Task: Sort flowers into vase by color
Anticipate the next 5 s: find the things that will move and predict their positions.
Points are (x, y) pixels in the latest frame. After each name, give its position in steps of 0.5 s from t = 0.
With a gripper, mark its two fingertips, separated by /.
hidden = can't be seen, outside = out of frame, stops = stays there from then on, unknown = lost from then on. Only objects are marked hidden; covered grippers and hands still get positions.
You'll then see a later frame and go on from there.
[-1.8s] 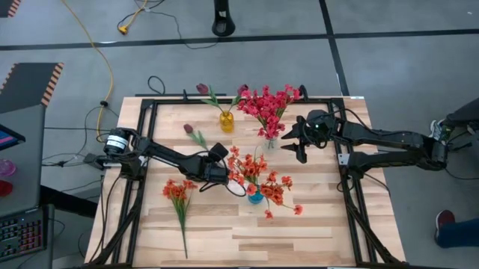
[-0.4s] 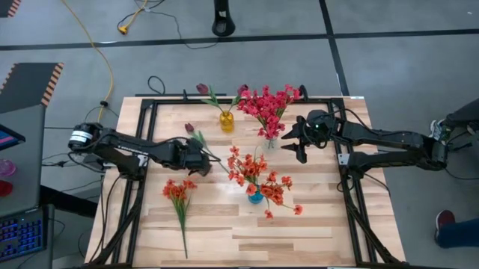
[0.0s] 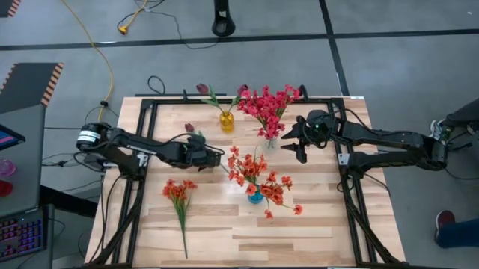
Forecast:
purple tulip: (204, 146) (204, 146) (204, 146) (204, 146) (203, 144) (202, 144) (200, 143) (208, 128) (216, 114) (220, 103) (222, 93)
robot's left gripper: (205, 151)/(210, 152) (202, 147)/(208, 146) (201, 144)/(206, 143) (203, 143)/(208, 142) (202, 143)/(204, 142) (203, 143)/(203, 143) (200, 138)/(200, 138) (210, 128)/(210, 128) (220, 118)/(220, 118) (223, 93)/(223, 93) (226, 86)/(226, 86)

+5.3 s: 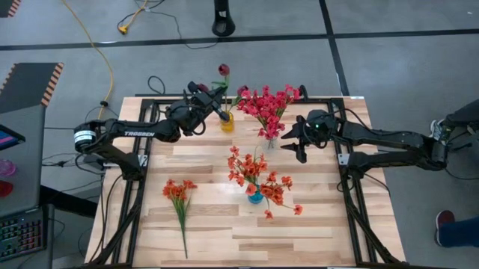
purple tulip: (224, 87) (226, 93) (225, 97) stops
robot's left gripper: (226, 86)/(226, 86) (228, 92)/(228, 93) (220, 88)/(224, 91) (220, 95)/(227, 102) (214, 116)/(222, 124) (217, 166)/(221, 173) (193, 206)/(199, 208) (179, 218)/(188, 220) (178, 220)/(187, 221) (179, 218)/(186, 219) (183, 217)/(183, 217)

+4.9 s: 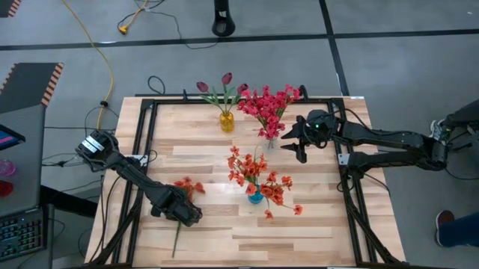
orange flower bunch: (185, 206) (201, 187) (213, 178) (217, 183) (222, 188) (228, 189) (234, 187) (241, 185) (244, 182) (247, 177) (246, 177)
robot's left gripper: (182, 217)/(183, 218) (202, 204)/(202, 204) (214, 181)/(214, 181) (220, 178)/(220, 178) (229, 190)/(229, 190) (245, 199)/(245, 199) (251, 191)/(251, 191) (253, 186)/(253, 186) (253, 187)/(253, 187) (252, 184)/(252, 184) (248, 182)/(249, 185)

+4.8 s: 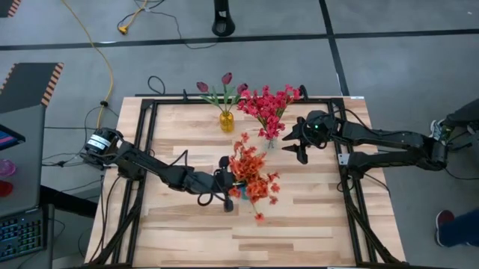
orange flower bunch: (247, 176) (244, 178) (241, 178) (235, 175) stops
robot's left gripper: (250, 182)/(250, 183) (248, 180)/(249, 186) (243, 177)/(244, 187) (228, 172)/(229, 182) (209, 159)/(210, 169) (184, 120)/(187, 130) (199, 123)/(199, 123) (189, 136)/(189, 136) (178, 139)/(178, 139) (184, 145)/(184, 145) (184, 145)/(184, 145)
robot's right gripper: (282, 149)/(283, 140) (282, 149)/(283, 140) (282, 149)/(283, 140) (282, 149)/(283, 140) (282, 146)/(283, 137) (292, 128)/(291, 121) (300, 139)/(299, 138) (294, 141)/(294, 140) (299, 144)/(299, 143) (305, 145)/(305, 144) (306, 147)/(306, 146)

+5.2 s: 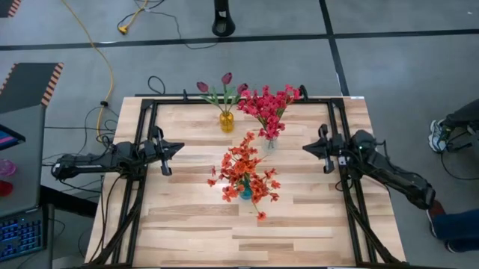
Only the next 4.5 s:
robot's right gripper: (303, 147)/(303, 147) (302, 158)/(302, 157) (299, 155)/(299, 155) stops

